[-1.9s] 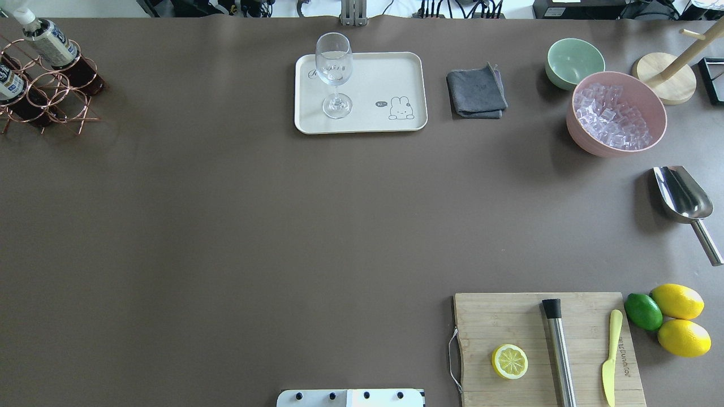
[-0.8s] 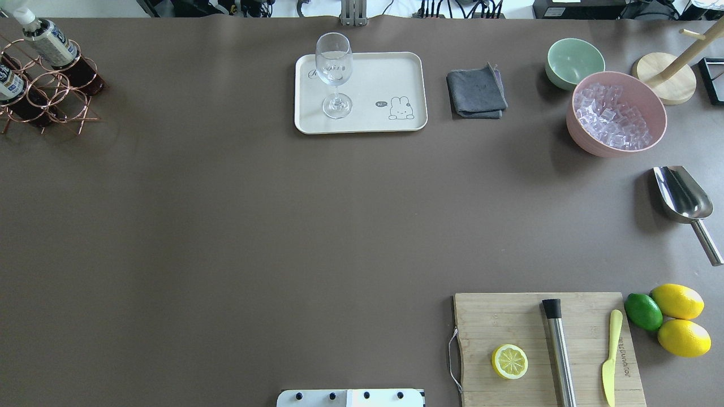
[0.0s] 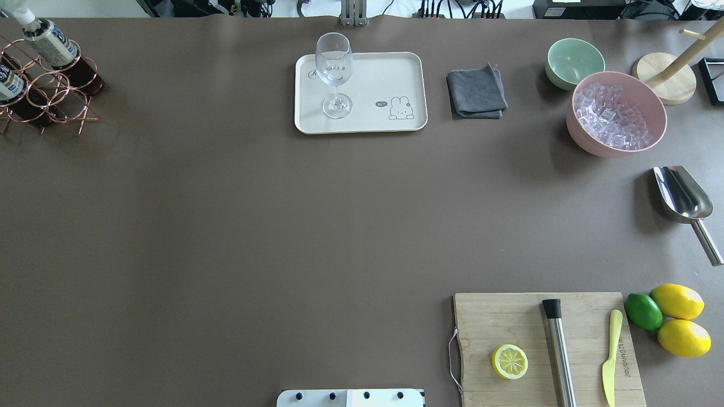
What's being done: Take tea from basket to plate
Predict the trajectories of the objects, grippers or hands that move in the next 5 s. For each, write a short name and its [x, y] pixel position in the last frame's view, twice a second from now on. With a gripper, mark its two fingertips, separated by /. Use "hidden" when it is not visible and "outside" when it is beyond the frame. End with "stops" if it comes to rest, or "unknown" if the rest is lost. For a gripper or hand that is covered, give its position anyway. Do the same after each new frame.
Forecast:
copper wire basket: [25, 79] [25, 79] [19, 83] [22, 85] [37, 111] [86, 151] [156, 202] [220, 238] [284, 218] [320, 221] [327, 223]
tea bottle with white cap: [62, 55] [62, 55] [57, 59] [58, 57] [75, 77] [130, 111] [209, 164] [277, 204] [330, 181] [363, 187] [371, 193]
tea bottle with white cap: [15, 90] [15, 90] [9, 94] [9, 97] [18, 122] [69, 162] [148, 219] [214, 256] [280, 233] [315, 238] [322, 242]
tea bottle with white cap: hidden hidden hidden hidden hidden hidden [106, 168] [176, 209] [240, 195] [269, 197] [279, 202]
robot's left gripper: outside outside outside outside outside outside [77, 160]/[80, 146] [176, 182]/[178, 168] [261, 185]/[262, 173] [298, 180]/[298, 168] [315, 178]/[316, 167]
robot's right gripper: outside outside outside outside outside [655, 136]/[676, 121] [536, 114]/[548, 94] [505, 104]/[512, 75] [473, 98]/[479, 58] [446, 101]/[452, 55] [438, 101]/[445, 50]

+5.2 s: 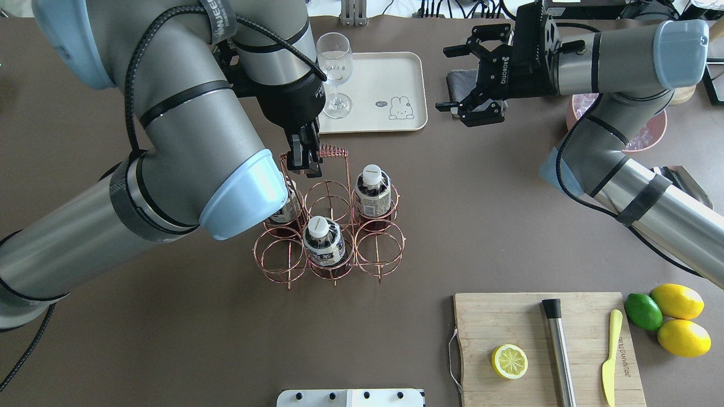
tea bottle with white cap: [373, 196] [374, 191] [375, 194] [376, 196] [376, 197] [376, 197] [376, 198] [379, 186] [382, 161] [389, 118] [413, 63]
tea bottle with white cap: [325, 243] [327, 241] [327, 244] [328, 247] [328, 248] [328, 248] [328, 248] [335, 246] [342, 241] [338, 242] [336, 243]
robot's left gripper: [315, 178]/[316, 167] [318, 180]/[318, 169] [325, 193]/[325, 182] [326, 199]/[326, 188] stops
robot's right gripper: [436, 105]/[442, 54] [414, 126]/[419, 74] [387, 176]/[392, 128] [381, 206]/[385, 161] [374, 205]/[379, 163] [367, 201]/[372, 165] [362, 193]/[365, 170] [367, 178]/[369, 162] [377, 140]/[380, 123] [380, 92]/[384, 75] [410, 19]/[416, 4]

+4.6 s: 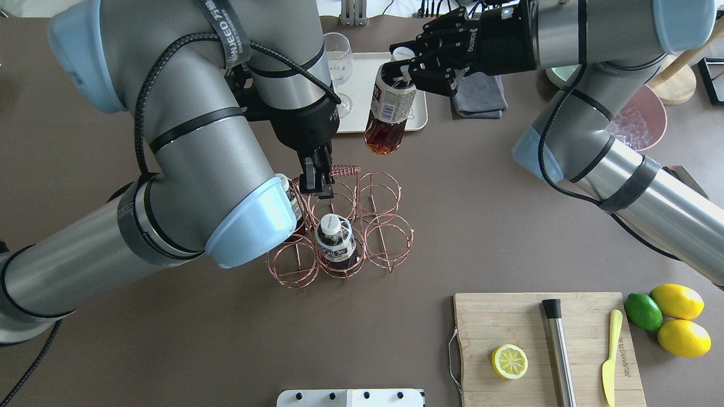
copper wire basket: [338, 225] [338, 225] [337, 213] [336, 201] [282, 180] [183, 145] [116, 111] [88, 87] [67, 68] [51, 63] [51, 73]
tea bottle with white cap: [391, 104] [421, 47] [419, 46] [414, 49] [406, 57] [398, 66] stops
tea bottle with white cap: [336, 243] [336, 243] [334, 232] [332, 220] [278, 197] [175, 159] [101, 124] [72, 98] [50, 77] [31, 71] [33, 79]
tea bottle with white cap: [286, 206] [286, 206] [285, 196] [284, 185] [229, 159] [131, 114] [66, 75] [41, 51] [20, 34] [4, 32] hidden
robot's left gripper: [327, 199]/[328, 188] [327, 199]/[327, 188] [326, 199]/[327, 188] [314, 181]/[314, 169] [243, 136]/[243, 124] [102, 84]/[106, 73] [11, 41]/[18, 31] outside outside outside outside
robot's right gripper: [386, 71]/[391, 54] [416, 3]/outside outside [403, 10]/outside [392, 25]/[402, 14] [385, 36]/[395, 25] [381, 40]/[391, 30] [378, 47]/[399, 25] [380, 51]/[407, 22] [411, 36]/[436, 8] [447, 35]/[469, 15]

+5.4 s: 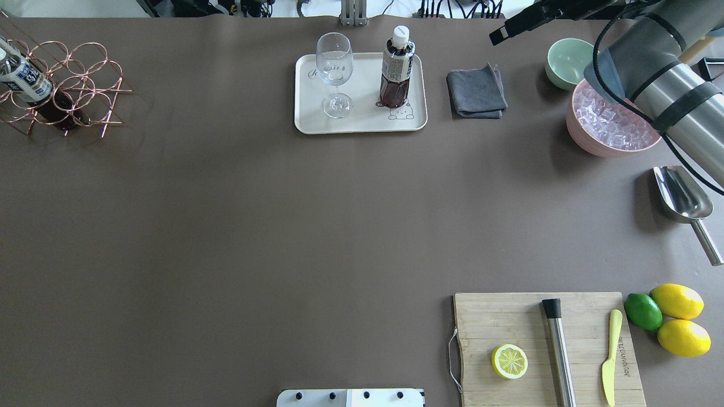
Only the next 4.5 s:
robot's right gripper: [488, 40]/[509, 29] [568, 61]/[589, 52] [657, 97]/[686, 89] outside outside outside outside outside stops

